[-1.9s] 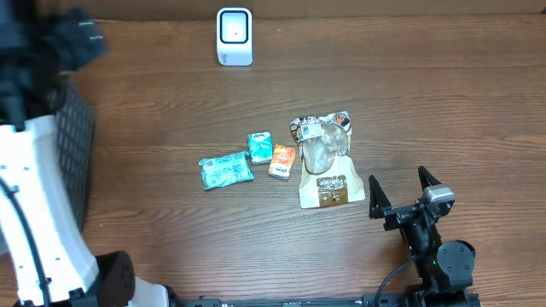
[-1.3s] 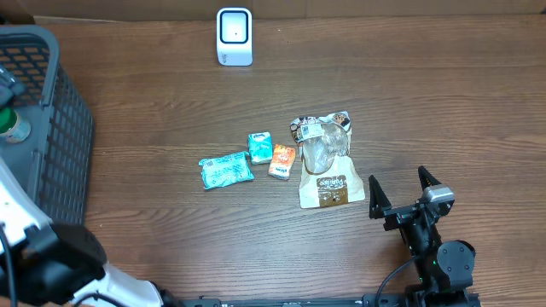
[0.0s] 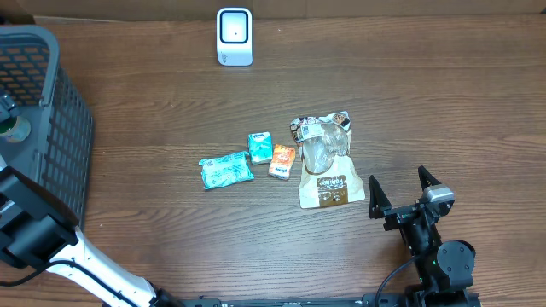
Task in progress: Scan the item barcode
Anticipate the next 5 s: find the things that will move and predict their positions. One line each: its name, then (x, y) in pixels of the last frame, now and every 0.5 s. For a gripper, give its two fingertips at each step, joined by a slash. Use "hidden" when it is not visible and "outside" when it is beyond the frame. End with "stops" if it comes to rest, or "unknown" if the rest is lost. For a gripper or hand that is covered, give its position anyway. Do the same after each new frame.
green-lidded jar: (13, 125) (13, 125) (13, 125) (13, 125) (16, 122) hidden (138, 87) (212, 117) (210, 129) (202, 134) (198, 134)
robot's left gripper: outside/(4, 109) outside/(8, 107) outside/(17, 108) outside/(15, 113) outside/(14, 97) outside (119, 92)/(152, 84) (197, 110)/(223, 108) (194, 128)/(217, 123) (186, 134)/(208, 125) (184, 142)/(215, 128)

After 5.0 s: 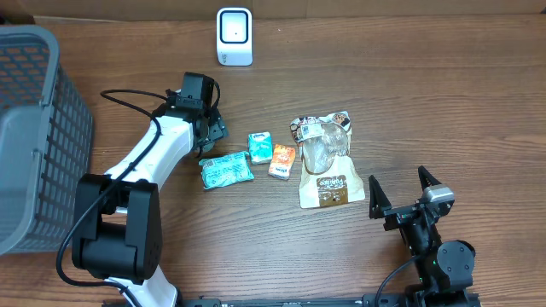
robot's left gripper: (184, 142)/(215, 128) (167, 117)/(209, 107) (83, 100)/(135, 89) (72, 101)/(124, 93) (64, 107)/(114, 96) stops
robot's right gripper: (375, 177)/(419, 168) (375, 177)/(419, 168) (375, 177)/(419, 168) (375, 177)/(419, 168) (375, 177)/(419, 168) (375, 177)/(419, 168) (375, 177)/(419, 168) (375, 177)/(419, 168) (375, 177)/(419, 168) (365, 182)/(407, 165) (356, 173)/(395, 153)

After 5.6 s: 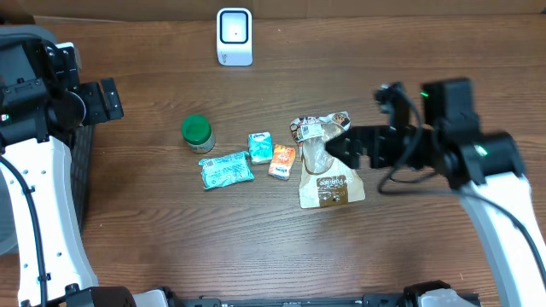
large teal wipes packet: (226, 170) (226, 170) (226, 170) (227, 170) (226, 170) (232, 164) (262, 139) (267, 120) (254, 35) hidden hidden
robot's right gripper: (325, 148)/(358, 144) (266, 137)/(291, 130) (248, 150)/(268, 151) (238, 166)/(256, 168) (234, 170)/(243, 171) (243, 170)/(244, 170) (287, 135)/(287, 135) (290, 145)/(290, 145) (289, 21)/(289, 21) outside (245, 10)/(245, 10)

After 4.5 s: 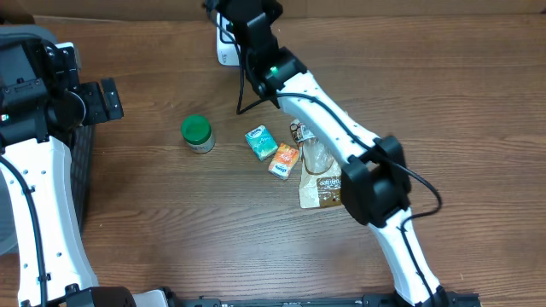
large teal wipes packet: hidden hidden (242, 8) (284, 8) (385, 16) (443, 63) (449, 123) (445, 150) hidden hidden (445, 155)
robot's right gripper: outside (245, 10)/(245, 10) (248, 4)/(248, 4) (254, 8)/(254, 8) outside (478, 78)/(478, 78) (458, 137)/(458, 137) (452, 145)/(465, 158) (383, 99)/(399, 107) (283, 112)/(293, 113) (269, 136)/(278, 137)

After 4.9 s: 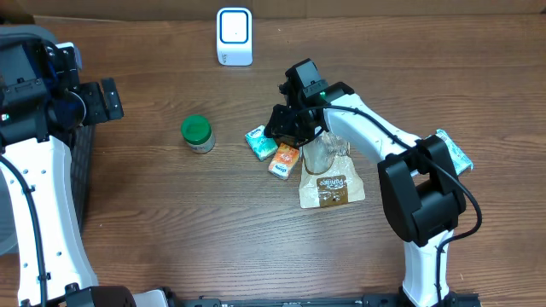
small teal tissue pack: (261, 142) (260, 142) (261, 144) (256, 147) (274, 96) (280, 92) (284, 105) (287, 116) hidden (236, 4) (235, 12)
robot's right gripper: (269, 134)/(278, 136) (265, 144)/(275, 145) (270, 150)/(274, 151) (267, 151)/(267, 151) (286, 107)/(286, 107) (291, 106)/(291, 106) (290, 106)/(290, 106) (302, 123)/(302, 123) (298, 2)/(298, 2) (267, 2)/(267, 2) (250, 23)/(251, 23)

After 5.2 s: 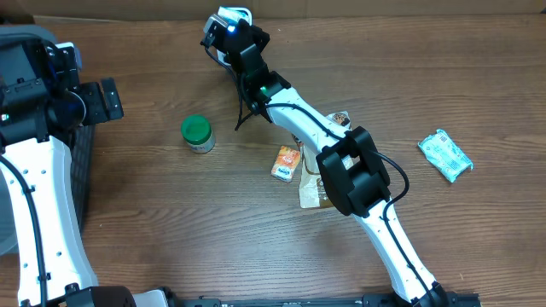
small teal tissue pack: (234, 16) (235, 16) (302, 34) (379, 64) (419, 127) (414, 137) stops
robot's right gripper: (246, 24)/(246, 24) (247, 25)/(247, 25) (267, 16)/(267, 16) (405, 87)/(405, 87) (428, 138)/(428, 139) (418, 139)/(443, 155) (399, 114)/(421, 128) (322, 142)/(332, 145) (302, 168)/(303, 168) (302, 169)/(302, 169) (286, 149)/(286, 149)

